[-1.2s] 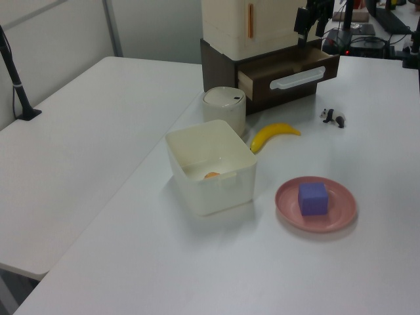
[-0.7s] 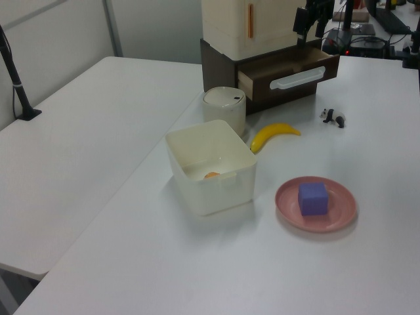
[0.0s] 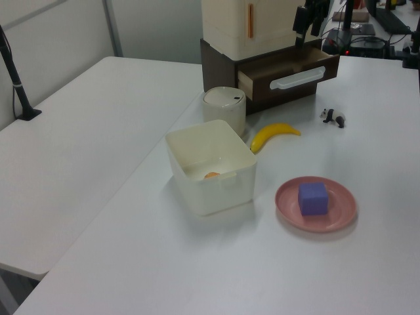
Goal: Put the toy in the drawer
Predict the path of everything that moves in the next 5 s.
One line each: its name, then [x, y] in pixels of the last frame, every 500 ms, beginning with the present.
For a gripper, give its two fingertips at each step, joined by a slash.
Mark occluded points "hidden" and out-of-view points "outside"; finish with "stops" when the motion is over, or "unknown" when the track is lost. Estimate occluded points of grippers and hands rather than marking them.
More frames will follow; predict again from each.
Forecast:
panda toy: [333, 117] [333, 117] [333, 117] [333, 117] [333, 117] [333, 117] [334, 117] [333, 115] [333, 114] [331, 112] [319, 102]
gripper: [314, 36]/[299, 46] [315, 37]/[302, 47] [321, 56]/[309, 69] [329, 85]/[320, 103] [343, 86]/[334, 105] [348, 97]/[340, 117] [351, 104]/[344, 124] [343, 104]/[337, 121] [338, 104]/[334, 117] [338, 110]/[335, 118] [324, 99]/[321, 107]

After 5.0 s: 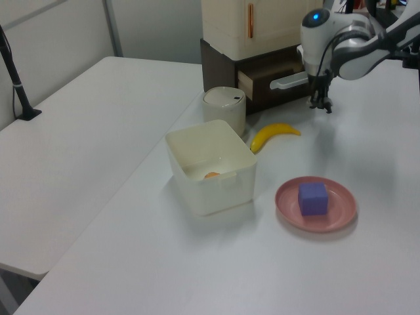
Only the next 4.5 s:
panda toy: [320, 104] [301, 74] [296, 51] [294, 43] hidden hidden hidden hidden hidden hidden
gripper: [325, 100]/[322, 108] [308, 74]/[303, 81] [302, 47]/[295, 52] [300, 43]/[291, 46] [306, 36]/[286, 45] [314, 35]/[292, 44] [330, 26]/[314, 38] [336, 25]/[319, 37] [334, 26]/[320, 39] [325, 35]/[313, 48]

